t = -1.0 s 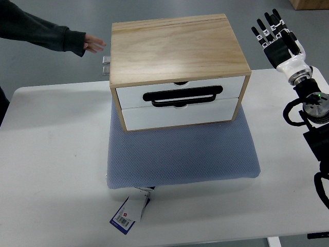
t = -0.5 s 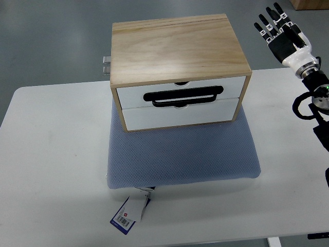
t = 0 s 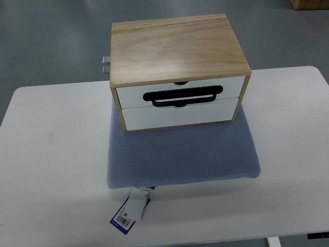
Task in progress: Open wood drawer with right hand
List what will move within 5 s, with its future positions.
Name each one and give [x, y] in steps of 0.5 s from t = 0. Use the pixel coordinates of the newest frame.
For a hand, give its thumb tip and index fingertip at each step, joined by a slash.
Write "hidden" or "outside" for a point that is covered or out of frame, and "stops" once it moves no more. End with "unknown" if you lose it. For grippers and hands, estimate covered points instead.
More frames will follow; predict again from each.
white-fronted wooden drawer with black handle: [181, 93] [181, 93] [181, 93] [181, 93] [182, 96] [184, 103] [186, 109] [188, 112] stops
right robot hand: outside [172, 94]/[135, 57] [177, 106]/[147, 71] [181, 117]/[159, 85] [190, 131]/[169, 101] [202, 146]/[175, 119] [209, 159]/[176, 134] [215, 166]/[179, 140] outside outside [301, 25]/[294, 6]

